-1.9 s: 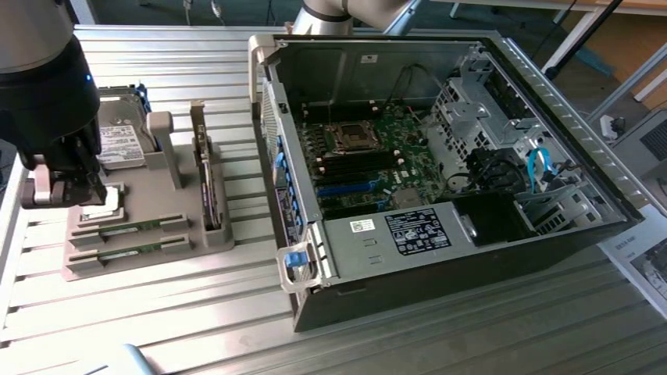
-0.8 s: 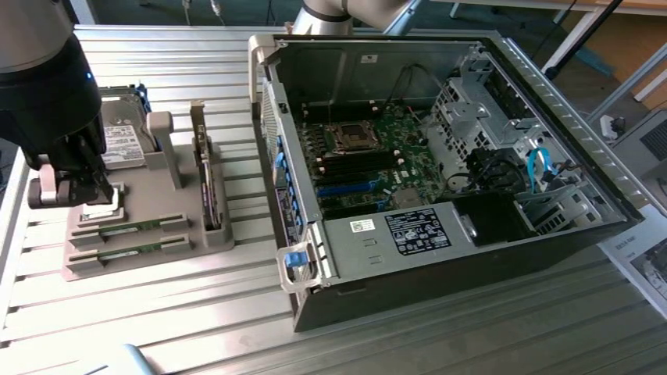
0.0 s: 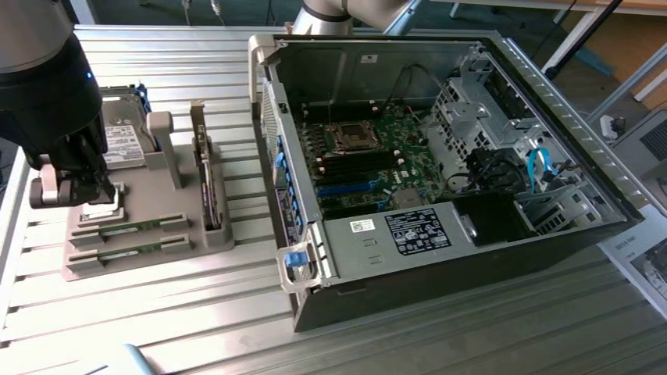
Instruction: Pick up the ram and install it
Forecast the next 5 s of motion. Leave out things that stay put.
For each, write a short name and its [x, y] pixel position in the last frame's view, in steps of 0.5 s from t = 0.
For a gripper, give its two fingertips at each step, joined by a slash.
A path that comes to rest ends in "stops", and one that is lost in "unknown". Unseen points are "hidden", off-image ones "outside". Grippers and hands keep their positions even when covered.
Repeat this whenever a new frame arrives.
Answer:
gripper: [79, 205]/[79, 206] [81, 205]/[81, 205] [81, 205]/[81, 205] [83, 207]/[83, 207] [85, 208]/[85, 208] [85, 208]/[85, 208] [86, 206]/[83, 211] [88, 204]/[82, 213] [90, 206]/[83, 216] [91, 212]/[85, 222] [93, 221]/[87, 230]

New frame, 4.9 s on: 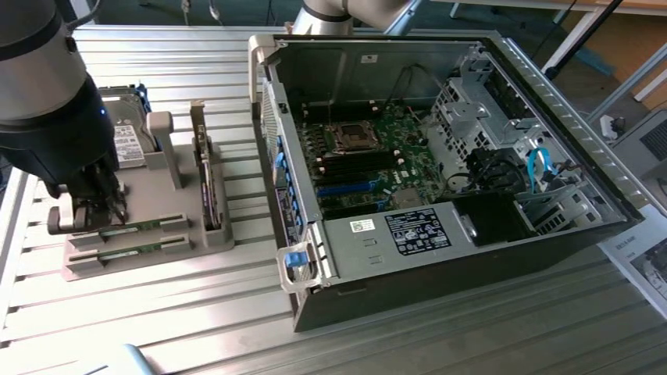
gripper: [92, 218]/[86, 228] [94, 228]/[88, 237] [95, 233]/[89, 243] [97, 237]/[91, 247] [99, 242]/[94, 251] [102, 246]/[97, 256] [105, 251]/[99, 261] stops

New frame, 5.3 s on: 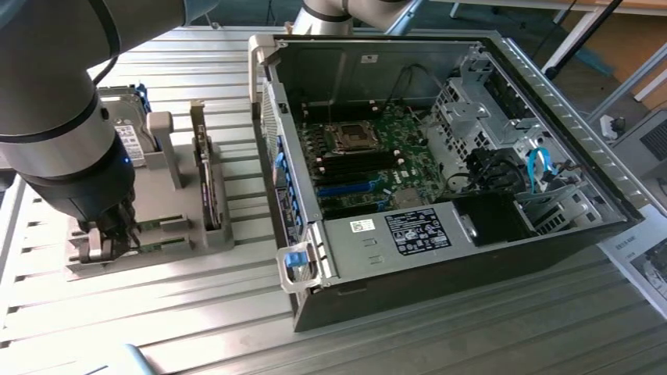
gripper: [110, 249]/[105, 258] [111, 247]/[106, 256] [113, 249]/[108, 259] [117, 254]/[113, 263] [121, 255]/[116, 264] [123, 255]/[119, 264] [125, 256]/[120, 266] stops

